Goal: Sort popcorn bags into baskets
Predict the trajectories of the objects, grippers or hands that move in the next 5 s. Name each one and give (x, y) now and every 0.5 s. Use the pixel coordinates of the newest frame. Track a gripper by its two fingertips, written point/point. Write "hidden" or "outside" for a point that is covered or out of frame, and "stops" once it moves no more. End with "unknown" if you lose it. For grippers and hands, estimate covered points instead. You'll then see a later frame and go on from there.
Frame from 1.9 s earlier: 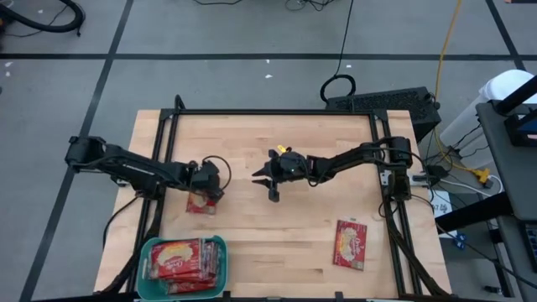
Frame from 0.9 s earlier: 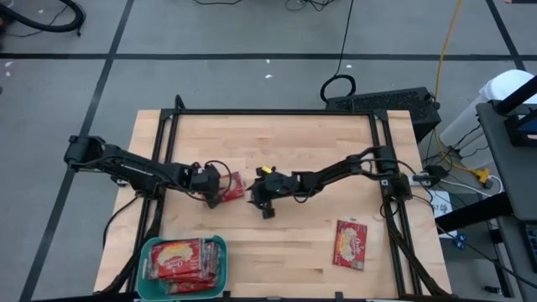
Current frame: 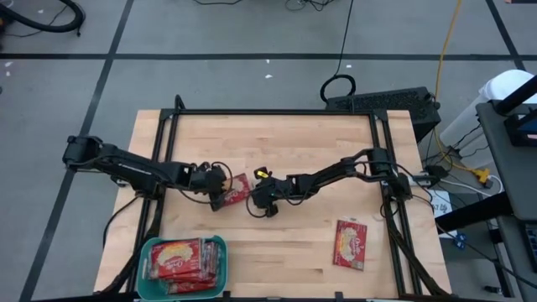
red popcorn bag: (230, 191) (235, 189) (237, 185) (235, 188) (218, 214) (204, 228) (191, 239) (177, 249) (175, 253) stops
robot's left gripper: (224, 186)/(226, 191) (240, 185)/(241, 195) (236, 179)/(238, 192) (236, 186)/(236, 187) (219, 209)/(219, 210) (189, 255)/(188, 256) (173, 258)/(172, 259) (170, 263)/(170, 266) (170, 272)/(170, 276) (171, 272)/(170, 282) (176, 274)/(175, 284)
robot's right gripper: (250, 191)/(250, 191) (252, 187)/(252, 187) (253, 180)/(253, 180) (253, 182)/(253, 182) (252, 196)/(252, 193) (254, 211)/(254, 207) (254, 214)/(254, 210) stops

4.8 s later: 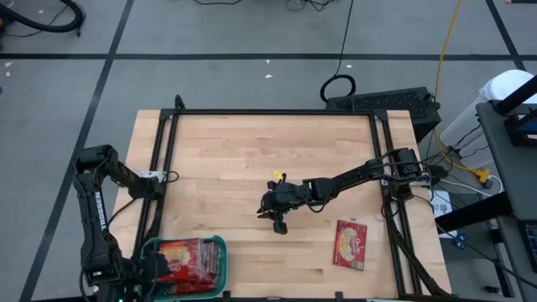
red popcorn bag: (350, 245) (350, 245) (350, 245) (350, 245) (349, 246) (341, 238) (328, 224) (323, 219) (324, 219) (316, 210) (310, 203)
robot's left gripper: (171, 275)/(170, 287) (198, 255)/(198, 261) (229, 212)/(231, 217) (241, 202)/(243, 207) (255, 186)/(256, 191) (260, 177)/(262, 182) (274, 183)/(276, 188) (287, 197)/(289, 201) stops
robot's right gripper: (257, 216)/(257, 212) (263, 222)/(263, 218) (311, 240)/(312, 236) (354, 253)/(356, 250) (354, 264)/(354, 263) (315, 233)/(315, 233) (308, 232)/(308, 232) (328, 239)/(327, 237) (339, 243)/(338, 236) (328, 222)/(328, 215) (329, 216)/(330, 209)

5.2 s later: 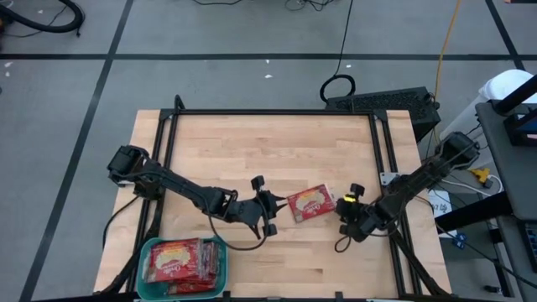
red popcorn bag: (310, 203) (306, 204) (306, 205) (304, 201) (301, 197) (294, 197) (286, 201) (262, 214) (222, 238) (180, 247) (177, 250)
robot's left gripper: (286, 199)/(287, 204) (285, 202)/(286, 206) (282, 205)/(284, 209) (283, 202)/(284, 206) (286, 201)/(287, 206) (292, 201)/(293, 216) (289, 199)/(289, 201) (262, 213)/(262, 214) (221, 244)/(221, 246) (186, 255)/(186, 256) (173, 255)/(172, 257)
robot's right gripper: (334, 209)/(336, 202) (329, 220)/(330, 214) (327, 224)/(328, 215) (322, 221)/(323, 211) (315, 212)/(315, 212) (308, 208)/(308, 208) (302, 202)/(302, 202) (299, 202)/(300, 197) stops

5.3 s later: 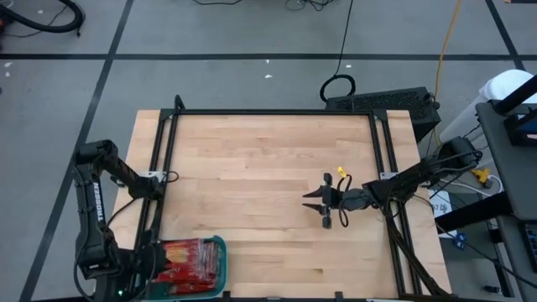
red popcorn bag: (175, 253) (175, 258) (175, 263) (174, 267) (174, 270) stops
robot's left gripper: (171, 264)/(170, 269) (169, 274)/(169, 280) (174, 271)/(174, 285) (179, 273)/(179, 287) (176, 278)/(177, 286) (208, 254)/(208, 255) (253, 217)/(253, 218) (246, 187)/(246, 188) (227, 181)/(227, 182) (218, 182)/(218, 182) (215, 181)/(215, 181)
robot's right gripper: (302, 203)/(302, 196) (301, 203)/(301, 196) (301, 203)/(301, 196) (301, 203)/(301, 196) (301, 205)/(301, 198) (302, 209)/(302, 204) (311, 197)/(311, 197) (322, 187)/(322, 187) (325, 183)/(325, 183) (326, 181)/(326, 181) (331, 177)/(331, 177)

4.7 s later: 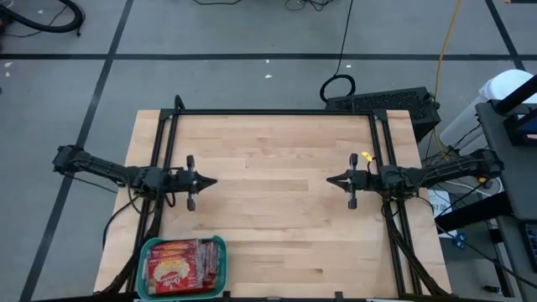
robot's right gripper: (327, 181)/(327, 180) (334, 177)/(334, 176) (338, 183)/(338, 183) (335, 175)/(335, 175) stops

